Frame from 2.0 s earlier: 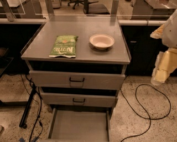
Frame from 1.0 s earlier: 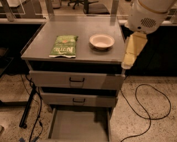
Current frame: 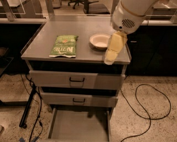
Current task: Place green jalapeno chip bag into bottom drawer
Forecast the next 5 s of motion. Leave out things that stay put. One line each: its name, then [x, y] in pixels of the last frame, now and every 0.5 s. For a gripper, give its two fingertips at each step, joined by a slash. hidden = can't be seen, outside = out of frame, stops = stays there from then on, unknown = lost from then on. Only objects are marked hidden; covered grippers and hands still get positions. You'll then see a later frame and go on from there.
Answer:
robot gripper: [108, 64]/[112, 24] [95, 59]/[101, 23] [88, 56]/[95, 22] [72, 45]/[79, 15] [68, 44]/[75, 16] [64, 45]/[72, 17] [61, 45]/[69, 19] [59, 49]/[66, 23] [58, 52]/[65, 28] [58, 54]/[65, 31] [60, 51]/[64, 36]

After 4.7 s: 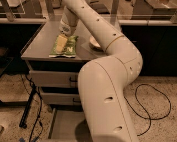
green jalapeno chip bag: [64, 47] [64, 45] [64, 44] [63, 44] [62, 42] [60, 40] [61, 41] [63, 46] [67, 58] [67, 61] [69, 71]
robot gripper: [58, 54]/[65, 31] [61, 50]/[64, 39] [62, 48]/[64, 43] [62, 47]/[63, 44] [60, 44]/[61, 41] [58, 42]/[60, 39] [59, 42]/[60, 40] [60, 48]/[62, 45] [64, 60]/[65, 57] [64, 62]/[66, 59] [66, 73]/[67, 70]

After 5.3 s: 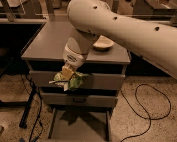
green jalapeno chip bag: [70, 80] [69, 86] [69, 98] [69, 102] [70, 108] [70, 115] [71, 117] [71, 124] [74, 132] [74, 132] [77, 133]
robot gripper: [67, 82]/[68, 79] [66, 87]/[67, 84] [66, 98]/[67, 96] [66, 102]/[67, 100] [66, 108]/[68, 106] [67, 115]/[69, 113] [68, 117]/[69, 115] [69, 123]/[70, 121] [71, 131]/[72, 129] [71, 131]/[73, 129] [74, 132]/[75, 130]

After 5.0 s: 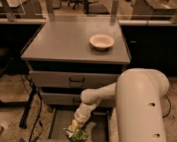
green jalapeno chip bag: [77, 133] [80, 134] [81, 135] [78, 134] [78, 134] [79, 132] [79, 130] [79, 129] stops
robot gripper: [74, 132]/[75, 130] [77, 132]/[79, 131] [78, 133]/[79, 132] [76, 132]/[77, 130] [76, 131]/[77, 130] [76, 129]/[78, 128] [77, 126]/[78, 125] [76, 126]/[78, 125] stops

